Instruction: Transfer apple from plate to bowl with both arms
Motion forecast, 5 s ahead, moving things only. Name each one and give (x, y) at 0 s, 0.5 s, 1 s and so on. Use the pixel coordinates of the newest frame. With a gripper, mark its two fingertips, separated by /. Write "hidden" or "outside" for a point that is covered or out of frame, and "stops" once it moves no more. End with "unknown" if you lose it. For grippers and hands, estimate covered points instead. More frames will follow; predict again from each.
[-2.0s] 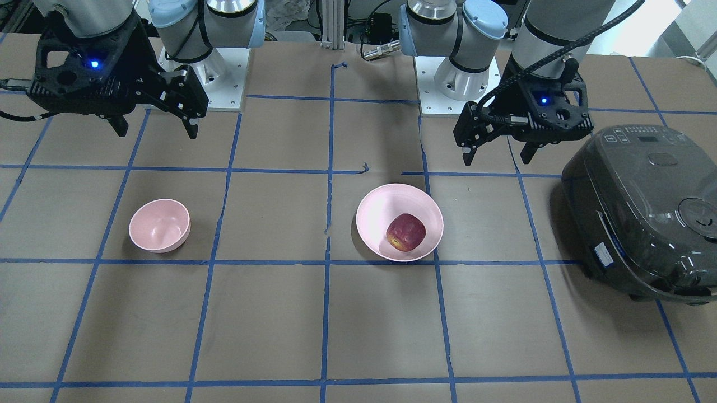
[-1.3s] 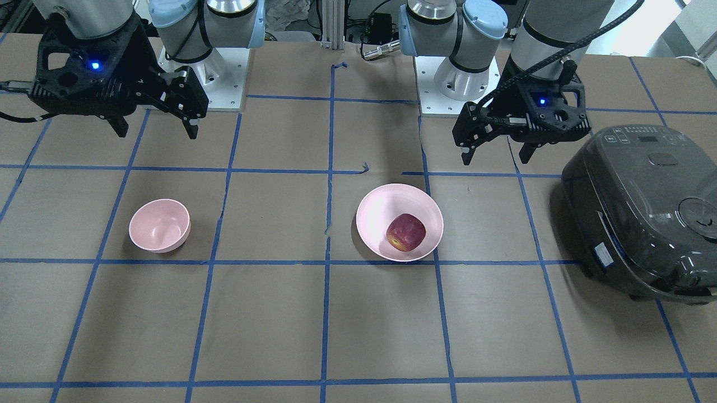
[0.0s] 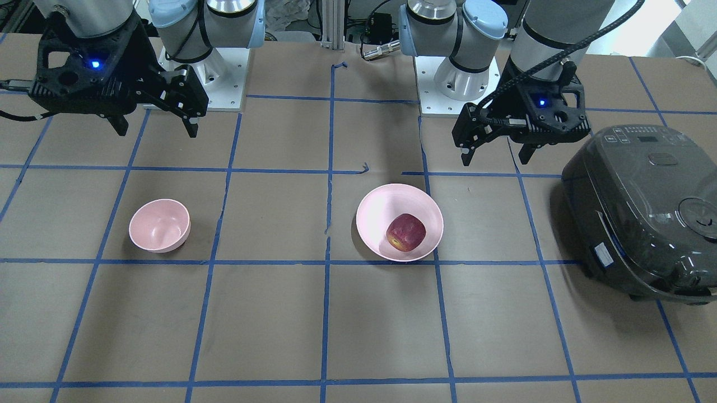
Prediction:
small pink bowl: (159, 225) (159, 225) (159, 225) (159, 225) (159, 225) (159, 225) (159, 225) (159, 225) (159, 225) (160, 225) (188, 226)
robot's left gripper: (519, 160)/(467, 162) (520, 160)/(467, 162) (521, 161)/(468, 162) (517, 167)/(465, 169) (509, 172)/(459, 176) (476, 205)/(437, 218) (451, 218)/(420, 239) (431, 227)/(403, 250) (420, 227)/(393, 247) (415, 228)/(393, 243) (413, 232)/(387, 241)
robot's right gripper: (192, 132)/(128, 131) (192, 132)/(128, 130) (194, 133)/(130, 132) (194, 134)/(131, 133) (189, 136)/(126, 134) (132, 141)/(66, 141) (60, 141)/outside (104, 180)/(50, 184) (154, 214)/(111, 217) (159, 220)/(124, 222) (144, 224)/(142, 224)

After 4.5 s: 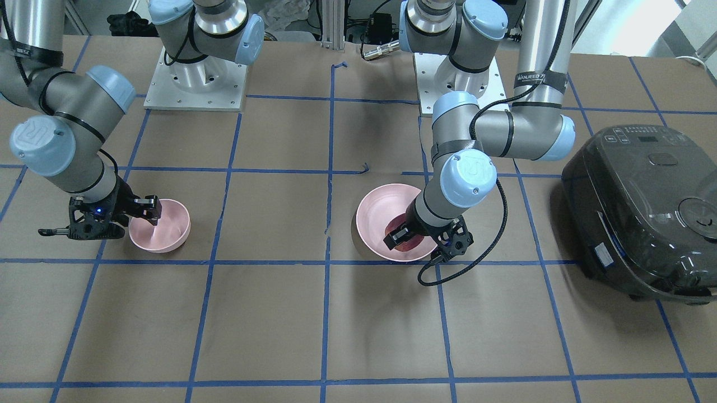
red apple: (406, 232) (392, 233) (379, 235) (365, 233) (352, 226) (338, 218) (325, 220) (311, 224) (296, 224) (281, 225) (273, 225)
small pink bowl: (159, 225) (187, 226) (215, 228) (237, 228) (253, 227) (268, 226) stops
robot's left gripper: (415, 228)/(393, 244) (414, 231)/(387, 241) (398, 238)/(367, 242) (377, 230)/(345, 230) (357, 217)/(324, 214) (351, 216)/(319, 212) (345, 221)/(312, 220) (324, 224)/(291, 227) (298, 226)/(267, 234) stops
robot's right gripper: (159, 220)/(124, 222) (144, 224)/(142, 224) (169, 226)/(166, 226) (235, 225)/(233, 225) (252, 221)/(250, 221) (261, 223)/(236, 220) (246, 226)/(204, 220) (214, 160)/(159, 151) (202, 130)/(141, 121) (202, 149)/(140, 144) (201, 156)/(138, 152)

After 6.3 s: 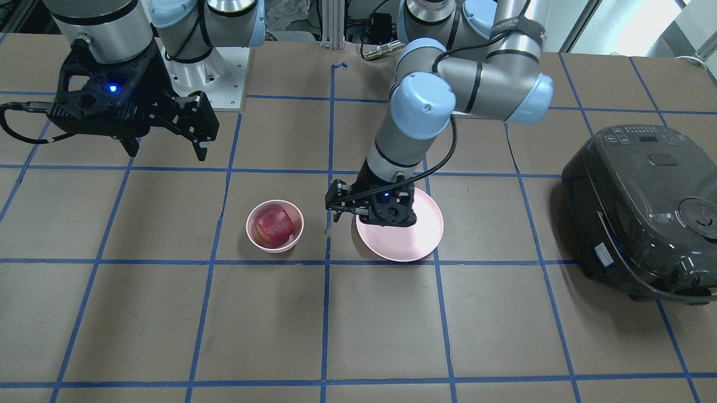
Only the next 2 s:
robot's left gripper: (380, 222)/(337, 219) (493, 192)/(445, 190) (541, 155)/(487, 158) (535, 145)/(479, 148) (533, 144)/(478, 147)

